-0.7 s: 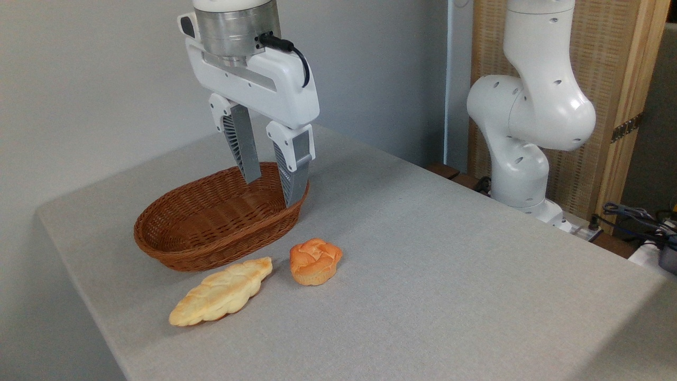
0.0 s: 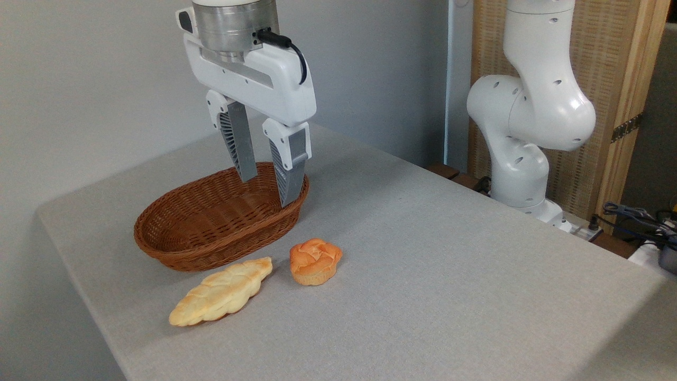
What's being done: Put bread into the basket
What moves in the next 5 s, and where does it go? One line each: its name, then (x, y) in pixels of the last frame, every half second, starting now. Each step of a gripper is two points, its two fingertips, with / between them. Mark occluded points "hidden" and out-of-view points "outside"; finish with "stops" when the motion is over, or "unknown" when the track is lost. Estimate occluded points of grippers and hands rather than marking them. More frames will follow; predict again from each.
round orange bread roll: (315, 261) (315, 261) (315, 262) (315, 262) (314, 263) (313, 260) (312, 254) (304, 240) (266, 206) (219, 214) (215, 225)
robot gripper: (286, 205)/(248, 181) (286, 222)/(258, 197) (289, 239)/(269, 213) (298, 252)/(285, 232) (308, 265)/(300, 250) (311, 265)/(306, 252) (309, 256)/(304, 244) (300, 239)/(296, 229) (264, 203)/(258, 195) (220, 210)/(207, 197) (226, 213)/(203, 192)

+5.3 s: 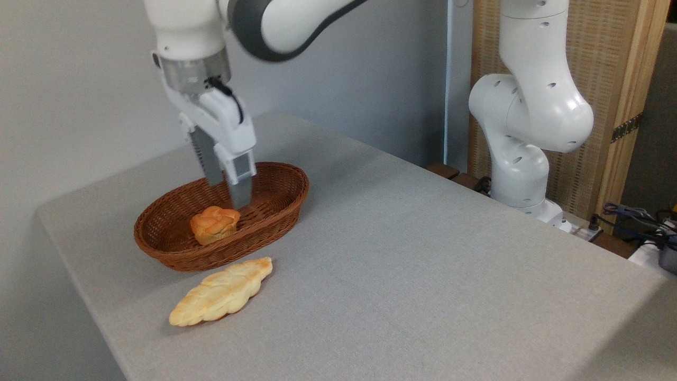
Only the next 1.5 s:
robot gripper: (241, 207)/(215, 185) (273, 203)/(237, 179) (270, 199)/(234, 175) (268, 197)/(232, 173)

